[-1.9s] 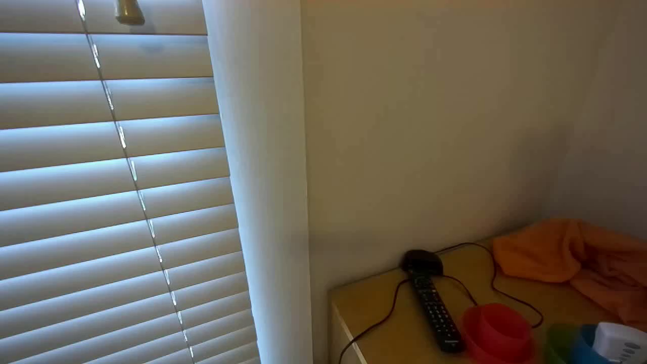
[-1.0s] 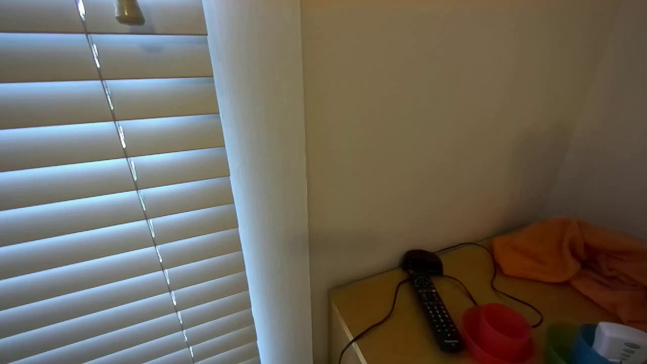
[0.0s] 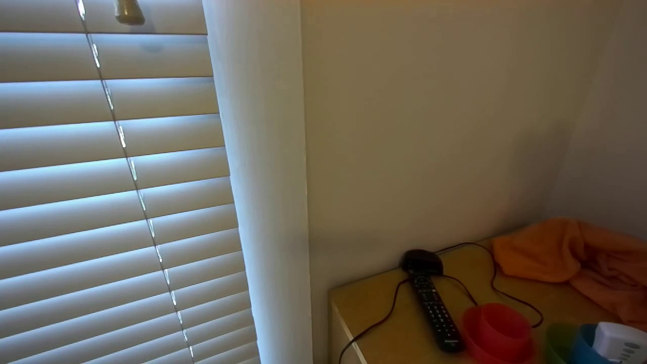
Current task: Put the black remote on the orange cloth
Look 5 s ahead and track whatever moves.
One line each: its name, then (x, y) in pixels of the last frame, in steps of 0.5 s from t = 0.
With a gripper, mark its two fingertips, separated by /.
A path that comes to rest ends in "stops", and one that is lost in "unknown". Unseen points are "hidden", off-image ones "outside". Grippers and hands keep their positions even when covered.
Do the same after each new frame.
gripper: outside outside outside outside/(642, 247) (598, 269)/(541, 262) (579, 283)/(524, 278) (531, 275)/(481, 278) (477, 287)/(434, 288) (464, 298)/(424, 297) (450, 302)/(413, 304) (436, 301)/(415, 303)

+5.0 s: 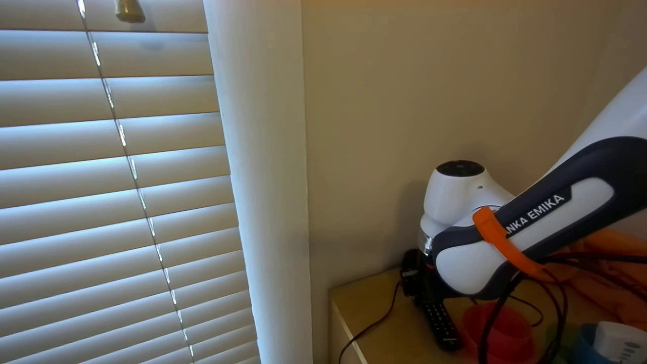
black remote: (436, 310) (458, 309) (480, 294) (552, 260) (570, 236) (589, 253) (596, 263) (589, 242) (591, 219) (605, 216) (602, 229)
red plastic bowl: (497, 338) (511, 339) stops
red plastic cup: (502, 332) (519, 333) stops
gripper: (436, 301)/(415, 303) (455, 297)/(433, 300) (477, 279)/(450, 277) (577, 248)/(543, 239) (578, 243)/(544, 231) (606, 262)/(575, 247) (623, 284)/(593, 266) (607, 250)/(578, 238) (592, 233)/(564, 224) (632, 218)/(602, 210) (601, 230)/(575, 224)

